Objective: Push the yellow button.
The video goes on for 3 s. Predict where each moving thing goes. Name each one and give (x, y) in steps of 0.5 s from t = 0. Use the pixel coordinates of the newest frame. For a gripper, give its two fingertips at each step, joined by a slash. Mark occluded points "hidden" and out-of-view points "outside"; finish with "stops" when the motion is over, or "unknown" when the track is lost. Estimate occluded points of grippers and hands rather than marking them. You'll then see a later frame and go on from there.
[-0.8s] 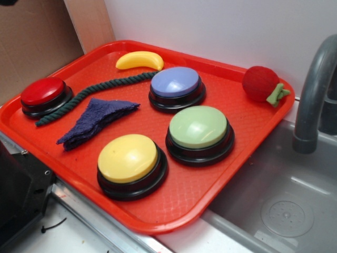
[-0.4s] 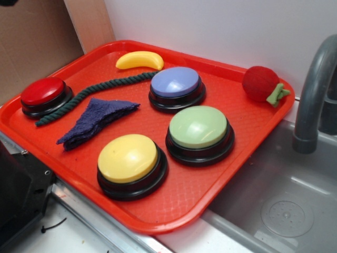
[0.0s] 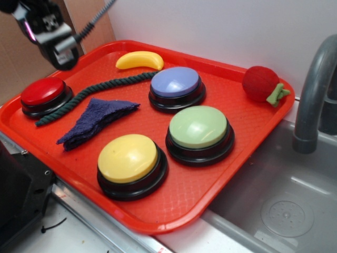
robot's right gripper: (52, 43)/(71, 62) (106, 100)/(120, 131) (132, 131)/(141, 166) (145, 140)/(153, 175) (140, 119)/(146, 156) (122, 97)/(129, 133) (111, 86)/(118, 121)

